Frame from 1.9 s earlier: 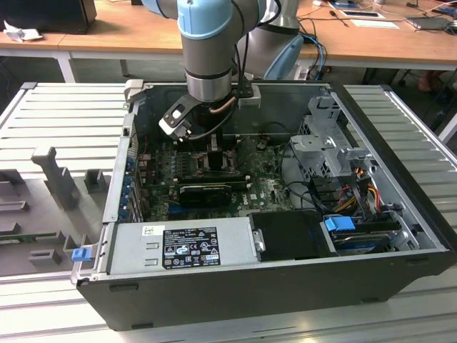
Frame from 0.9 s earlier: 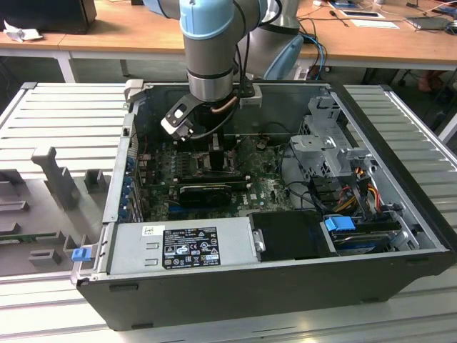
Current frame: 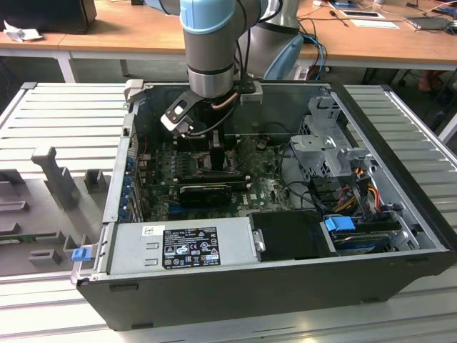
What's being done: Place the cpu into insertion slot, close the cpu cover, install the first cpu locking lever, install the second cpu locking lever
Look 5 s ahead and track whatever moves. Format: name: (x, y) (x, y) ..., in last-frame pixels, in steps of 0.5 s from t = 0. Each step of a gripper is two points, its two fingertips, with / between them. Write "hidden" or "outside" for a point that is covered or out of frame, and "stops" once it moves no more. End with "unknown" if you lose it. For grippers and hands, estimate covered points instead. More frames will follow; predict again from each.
gripper: (218, 170)/(216, 154) (218, 167)/(216, 153) (217, 163)/(217, 159) (217, 160)/(217, 160) (217, 158)/(217, 158) (218, 158)/(218, 158) (220, 158)/(220, 158) (220, 156)/(220, 156) (221, 155)/(221, 155) stops

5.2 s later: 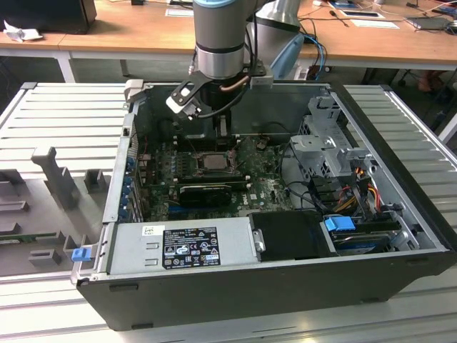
gripper: (222, 152)/(222, 152) (222, 152)/(222, 152) (222, 152)/(222, 152) (223, 149)/(223, 149) (223, 148)/(223, 147) (225, 147)/(225, 147) (225, 147)/(225, 146) (226, 146)/(226, 146) (227, 145)/(227, 145) (228, 144)/(228, 144) (231, 144)/(231, 144)

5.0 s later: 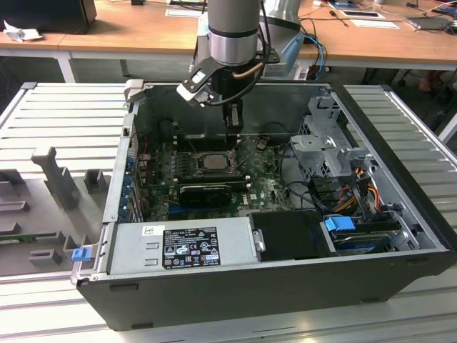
gripper: (231, 144)/(231, 144) (234, 144)/(234, 143) (236, 141)/(236, 141) (238, 139)/(238, 139) (240, 137)/(240, 136) (244, 136)/(244, 136) (250, 136)/(250, 136) (255, 136)/(255, 136) (261, 138)/(261, 137) (262, 143)/(262, 142) (261, 147)/(261, 147)

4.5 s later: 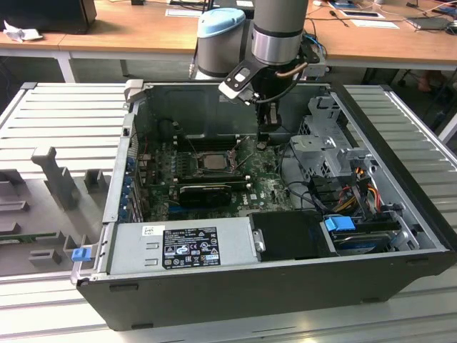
gripper: (262, 143)/(262, 142) (261, 147)/(261, 147) (259, 148)/(259, 148) (258, 148)/(258, 148) (257, 149)/(257, 148) (255, 149)/(255, 148) (254, 149)/(254, 148) (254, 149)/(254, 148) (252, 149)/(252, 148) stops

